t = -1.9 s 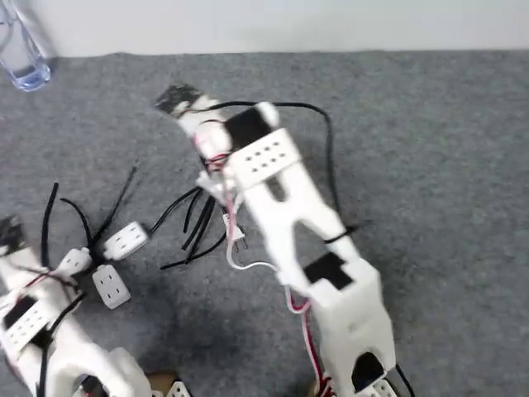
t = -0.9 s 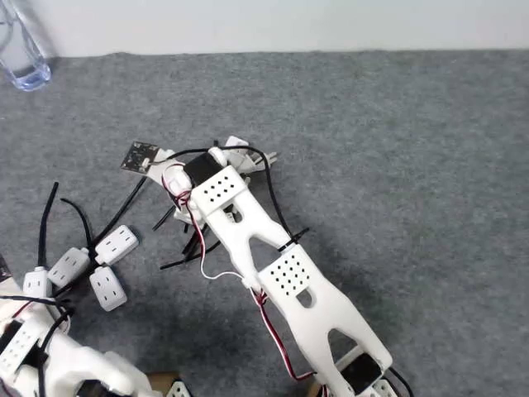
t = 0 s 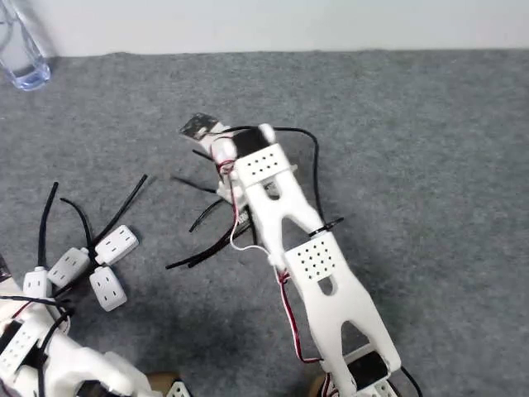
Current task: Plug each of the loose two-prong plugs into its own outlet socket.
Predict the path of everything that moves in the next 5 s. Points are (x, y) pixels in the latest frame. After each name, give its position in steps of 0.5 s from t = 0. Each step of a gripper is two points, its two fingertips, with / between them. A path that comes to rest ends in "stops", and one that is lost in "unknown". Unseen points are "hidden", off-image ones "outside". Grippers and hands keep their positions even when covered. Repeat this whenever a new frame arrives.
white outlet socket with black cord: (248, 197) (279, 201) (310, 206) (315, 211) stops
white two-prong plug with black cord: (222, 237) (226, 232) (230, 228) stops
white two-prong plug with black cord: (245, 214) (251, 227) (258, 240) stops
white two-prong plug with black cord: (236, 190) (284, 199) (333, 207) (346, 210) (347, 211) (347, 211) (349, 211) (374, 215) (409, 252) (425, 274) (426, 275)
white two-prong plug with black cord: (235, 193) (279, 196) (323, 200) (310, 206) (299, 208) (299, 208) (303, 205) (343, 183) (422, 192) (465, 218) (467, 227)
white two-prong plug with black cord: (241, 197) (281, 195) (321, 194) (315, 201) (308, 205) (308, 205) (312, 202) (355, 186) (439, 197) (466, 223) (456, 232)
right gripper: (244, 200)/(254, 194) (282, 202)/(293, 196) (320, 204)/(333, 198) (331, 208)/(356, 197) (327, 211)/(359, 198) (323, 213)/(349, 203) (328, 213)/(341, 207) (367, 202)/(377, 199) (444, 212)/(454, 212) (481, 228)/(499, 231) (430, 246)/(456, 249)

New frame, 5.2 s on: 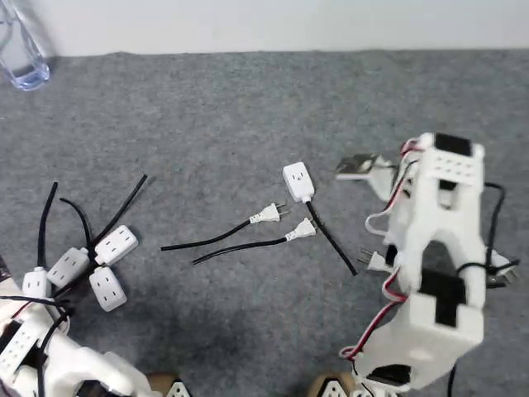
white outlet socket with black cord: (316, 211) (316, 211) (316, 211) (316, 211) (316, 211) (316, 211) (316, 211) (318, 209) (326, 202) (335, 196) (339, 196)
white two-prong plug with black cord: (260, 241) (260, 241) (260, 241) (260, 241) (260, 241) (260, 241) (260, 241) (264, 238) (284, 221) (304, 203) (361, 200)
white two-prong plug with black cord: (426, 275) (426, 275) (426, 275) hidden (493, 251) stops
right gripper: (397, 256)/(423, 258) (388, 267)/(410, 264) (392, 271)/(409, 267) (443, 251)/(455, 253) (467, 239)/(480, 245) (441, 229)/(460, 233) (356, 223)/(360, 201) (312, 241)/(309, 215) (334, 228)/(333, 208) (356, 215)/(357, 201) (407, 222)/(411, 212)

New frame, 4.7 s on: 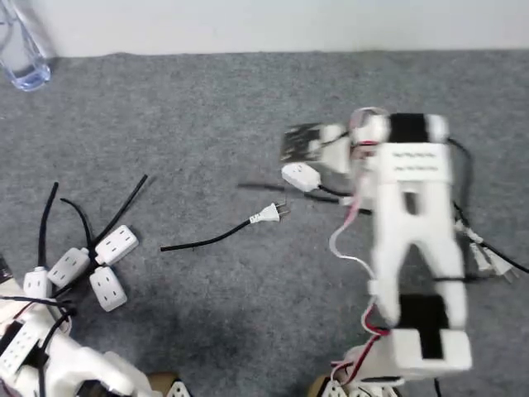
white two-prong plug with black cord: (231, 228) (231, 228) (231, 228) (231, 228) (231, 228) (231, 228) (231, 228) (239, 222) (248, 216) (342, 192) (421, 222)
white two-prong plug with black cord: (312, 196) (394, 203) (439, 209) (430, 216) (425, 220) stops
right gripper: (365, 210)/(367, 198) (434, 231)/(440, 221) (471, 244)/(481, 233) (462, 245)/(474, 231) (411, 235)/(420, 217) (298, 207)/(296, 184) (269, 223)/(264, 202) (284, 216)/(280, 198) (299, 208)/(296, 195) (399, 200)/(401, 189) (468, 249)/(475, 241)

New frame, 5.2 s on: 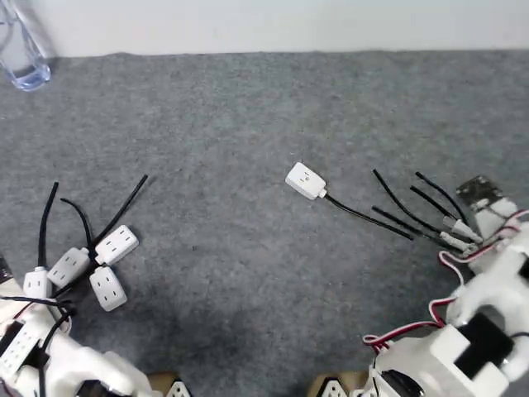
white outlet socket with black cord: (339, 200) (339, 200) (339, 200) (339, 200) (339, 200) (339, 200) (339, 200) (339, 200) (337, 200) (329, 199) (313, 215)
white two-prong plug with black cord: (435, 238) (438, 252) (439, 254) stops
left gripper: (35, 324)/(63, 306) (48, 298)/(111, 285) (112, 253)/(176, 270) (175, 208)/(242, 255) (234, 198)/(314, 216) (274, 195)/(355, 201) (282, 194)/(361, 184) (272, 190)/(344, 162) (286, 194)/(340, 173) (293, 192)/(322, 175) (290, 189)/(317, 176)
right gripper: (478, 271)/(486, 263) (474, 283)/(488, 273) (435, 282)/(450, 276) (395, 281)/(413, 280) (429, 281)/(446, 284) (467, 292)/(483, 300) (488, 303)/(502, 313) stops

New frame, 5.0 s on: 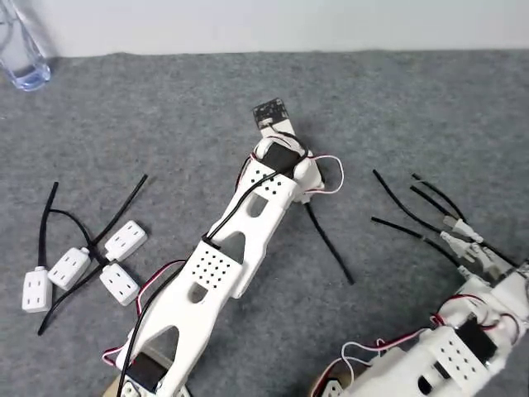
white outlet socket with black cord: (313, 215) (306, 222) (277, 232) (239, 256) (194, 289) (203, 291) (194, 281) (203, 278) (212, 275) (216, 275) (220, 275)
left gripper: (290, 189)/(317, 176) (293, 186)/(324, 189) (279, 199)/(307, 209) (257, 226)/(279, 245) (231, 263)/(243, 289) (242, 271)/(246, 299) (234, 261)/(237, 288) (240, 253)/(246, 280) (246, 245)/(255, 271) (249, 244)/(262, 272) (251, 246)/(268, 275)
right gripper: (489, 304)/(503, 315) (484, 300)/(499, 311) (484, 300)/(499, 311) (484, 300)/(499, 311) (484, 300)/(499, 311) (440, 280)/(457, 285) (382, 266)/(399, 261) (383, 267)/(400, 262) (383, 268)/(401, 264) stops

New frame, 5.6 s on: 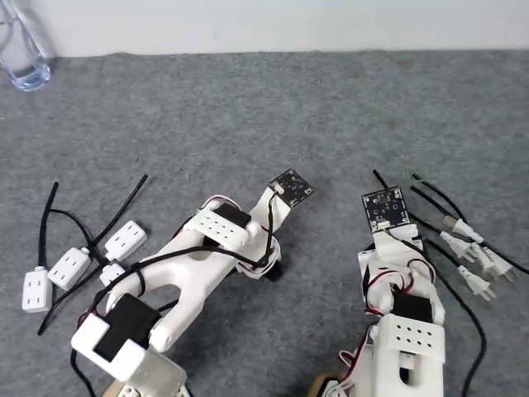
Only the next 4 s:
white outlet socket with black cord: (225, 275) (222, 273) (223, 274) (226, 278) (226, 279) (224, 279) (218, 268) (215, 265) (214, 263)
left gripper: (253, 248)/(276, 278) (251, 243)/(272, 271) (252, 244)/(272, 275) (253, 249)/(274, 284) (252, 251)/(271, 287) (247, 249)/(261, 278) (240, 237)/(253, 266) (238, 235)/(251, 267) (237, 234)/(250, 264)

